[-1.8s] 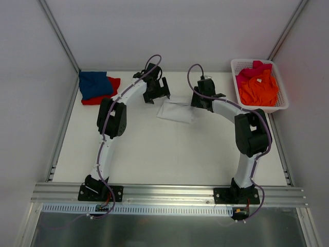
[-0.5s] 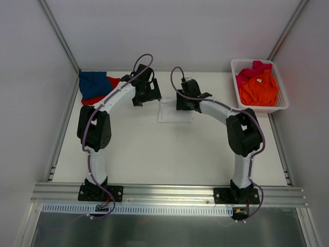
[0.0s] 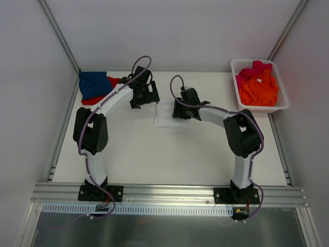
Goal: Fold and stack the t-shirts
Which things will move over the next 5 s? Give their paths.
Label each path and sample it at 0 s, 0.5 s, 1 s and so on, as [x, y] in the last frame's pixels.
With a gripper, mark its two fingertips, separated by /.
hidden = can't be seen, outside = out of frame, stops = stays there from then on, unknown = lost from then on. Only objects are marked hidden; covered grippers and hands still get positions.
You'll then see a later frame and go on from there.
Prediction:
white folded t-shirt: [172, 115] [167, 134] [168, 135] [169, 135] [169, 135] [170, 135] [173, 135] [166, 123] [151, 103] [134, 89] [122, 78]
robot's left gripper: [141, 107]/[157, 103] [134, 117]/[151, 111] [131, 126]/[148, 120] [138, 142]/[152, 135] [150, 135]/[160, 128] [154, 139]/[163, 133] [163, 141]/[164, 140] [160, 120]/[161, 120] [145, 98]/[146, 98] [130, 82]/[130, 82] [120, 69]/[121, 69]
robot's right gripper: [173, 116]/[180, 116] [168, 135]/[175, 134] [170, 126]/[177, 124] [178, 111]/[187, 110] [184, 112]/[192, 110] [185, 111]/[194, 110] [186, 110]/[195, 109] [187, 111]/[196, 110] [190, 113]/[198, 112] stops

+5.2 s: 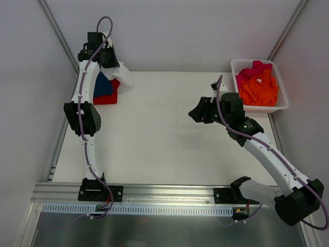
white folded t-shirt: [118, 74] [119, 71] [108, 73] [94, 75] [85, 76] [94, 76] stops
robot's left gripper: [119, 65]/[119, 65] [119, 64]/[119, 64] [97, 69]/[97, 69] [84, 76]/[85, 76] [73, 77]/[73, 77] [86, 83]/[97, 79] [84, 89]/[99, 83] [75, 78]/[91, 70] [90, 62]/[103, 56] [102, 75]/[106, 74] [100, 80]/[100, 80]
robot's right gripper: [189, 113]/[197, 112] [188, 115]/[195, 114] [187, 117]/[194, 116] [186, 118]/[193, 118] [186, 119]/[192, 118] [186, 118]/[192, 117] [186, 119]/[193, 118] [185, 120]/[192, 119] [185, 119]/[191, 119] [186, 119]/[192, 119] [186, 121]/[193, 121]

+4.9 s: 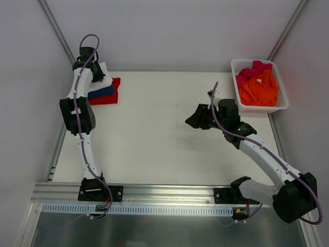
robot's left gripper: [101, 80]/[101, 80] [90, 71]/[91, 71] [86, 79]/[87, 79] [87, 85]/[88, 85] [81, 87]/[81, 87] [80, 86]/[80, 86] [83, 61]/[84, 61] [96, 75]/[97, 74] [100, 79]/[100, 79] [103, 65]/[103, 65] [113, 71]/[130, 66]
robot's right gripper: [186, 121]/[193, 120] [186, 121]/[192, 121] [186, 121]/[193, 121] [187, 120]/[193, 120] [187, 121]/[194, 121] [187, 121]/[193, 121] [187, 122]/[193, 122] [186, 122]/[193, 123] [186, 123]/[192, 123] [186, 123]/[192, 123] [192, 112]/[205, 113]

